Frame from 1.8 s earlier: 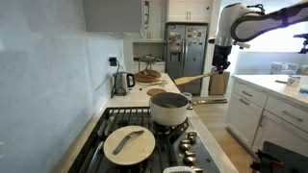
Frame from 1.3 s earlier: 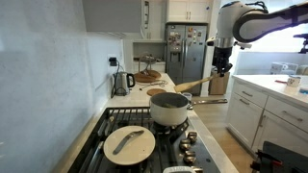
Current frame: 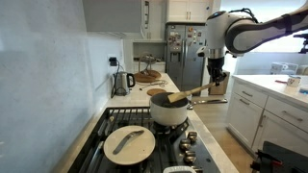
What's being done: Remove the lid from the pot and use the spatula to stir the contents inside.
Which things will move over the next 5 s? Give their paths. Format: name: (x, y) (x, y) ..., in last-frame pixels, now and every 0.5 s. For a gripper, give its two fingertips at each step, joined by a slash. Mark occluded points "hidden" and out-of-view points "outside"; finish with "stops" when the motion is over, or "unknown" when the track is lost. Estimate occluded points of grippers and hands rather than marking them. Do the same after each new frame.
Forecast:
wooden spatula: (190, 92) (188, 92) (185, 92) (184, 93) (183, 95) (182, 97) (182, 99) stops
gripper: (214, 83)/(216, 85) (211, 82)/(214, 85) (210, 82)/(213, 85) (210, 83)/(213, 85) (208, 85)/(211, 88) (208, 88)/(211, 91) (206, 86)/(212, 93) (206, 79)/(213, 88) (213, 75)/(220, 81) (213, 74)/(220, 81) (220, 79)/(227, 85)

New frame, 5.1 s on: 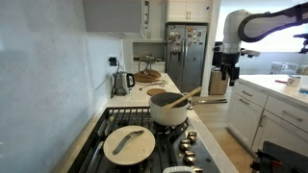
gripper: (223, 80)/(230, 86) (229, 83)/(240, 90) (225, 85)/(235, 93) (219, 84)/(229, 92) (213, 84)/(224, 93) (206, 87)/(217, 95) (202, 85)/(211, 93) (199, 86)/(207, 93) (197, 91)/(201, 93) (197, 90)/(199, 92) (192, 87)/(195, 90)

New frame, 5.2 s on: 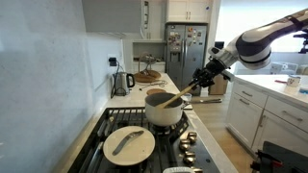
wooden spatula: (176, 97) (175, 96) (175, 93) (175, 91) (176, 92) (178, 94) (180, 94) (182, 94) (181, 93) (180, 92) (177, 93)
gripper: (190, 86)/(192, 89) (190, 85)/(192, 88) (192, 80)/(194, 84) (194, 75)/(196, 79) (194, 75)/(197, 79) (192, 79)/(196, 84) (194, 80)/(198, 85) (199, 79)/(202, 83) (201, 75)/(204, 80) (200, 75)/(204, 79) (195, 77)/(198, 82)

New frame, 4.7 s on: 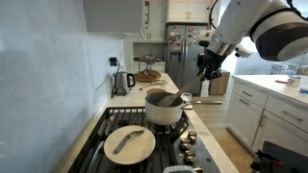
wooden spatula: (179, 92) (176, 94) (174, 95) (179, 95) (183, 95) (187, 95) (185, 95) (182, 95) (176, 94) stops
gripper: (198, 76)/(201, 80) (191, 78)/(195, 83) (188, 80)/(192, 85) (191, 80)/(195, 85) (200, 79)/(204, 84) (209, 77)/(213, 82) (209, 76)/(213, 81) (202, 78)/(205, 82) (191, 78)/(194, 82) (187, 80)/(191, 84) (190, 80)/(194, 84)

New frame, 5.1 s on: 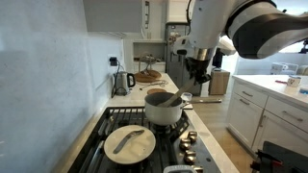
wooden spatula: (176, 96) (182, 97) (181, 96) (180, 93) (180, 90) (181, 85) (186, 73) (197, 60) (199, 67) (202, 78) (201, 86)
gripper: (191, 80)/(195, 84) (198, 80)/(202, 85) (201, 79)/(205, 83) (201, 76)/(205, 80) (201, 73)/(204, 77) (204, 68)/(207, 71) (213, 57)/(216, 59) (225, 49)/(228, 51) (224, 59)/(226, 61) (224, 70)/(226, 71) (225, 78)/(227, 79)

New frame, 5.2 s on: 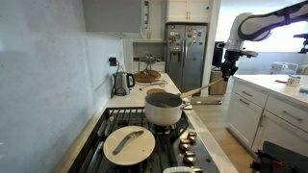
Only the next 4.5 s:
wooden spatula: (200, 89) (197, 90) (199, 94) (198, 97) (196, 100) (192, 101) (188, 103) (184, 103) (182, 104) (181, 104)
gripper: (222, 80)/(225, 81) (217, 82)/(220, 84) (218, 86)/(220, 88) (218, 91)/(220, 94) (214, 95)/(216, 97) (211, 94)/(212, 96) (205, 99)/(206, 102) (201, 102)/(203, 104) (199, 102)/(201, 104) (197, 103)/(199, 106)

